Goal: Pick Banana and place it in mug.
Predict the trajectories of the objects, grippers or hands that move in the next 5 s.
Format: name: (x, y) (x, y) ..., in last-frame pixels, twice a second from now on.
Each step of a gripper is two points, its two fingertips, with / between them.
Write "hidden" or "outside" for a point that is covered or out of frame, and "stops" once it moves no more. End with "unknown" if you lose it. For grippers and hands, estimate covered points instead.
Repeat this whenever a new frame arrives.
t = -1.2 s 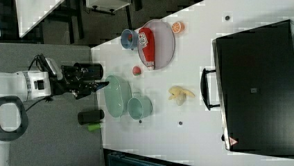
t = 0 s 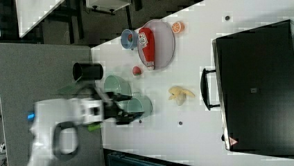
yellow peeled toy banana: (181, 94) (181, 94) (181, 94) (178, 95) (169, 96) (161, 97) (148, 98) (124, 102) (117, 105) (118, 108) (120, 110)
black robot gripper: (144, 113)/(132, 97) (167, 116)/(156, 104) (180, 108)/(173, 101) (187, 101)/(183, 100) (178, 102)/(173, 100) (168, 102)/(164, 100) (155, 103)/(150, 101) (131, 107)/(126, 106) (122, 110)/(118, 109) (122, 114)/(118, 111) (122, 116)/(118, 112)

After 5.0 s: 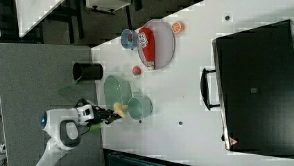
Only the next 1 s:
yellow peeled toy banana: (119, 110) (130, 111) (137, 111)
black robot gripper: (122, 116)/(119, 112) (121, 116)/(114, 109) (120, 115)/(110, 106)

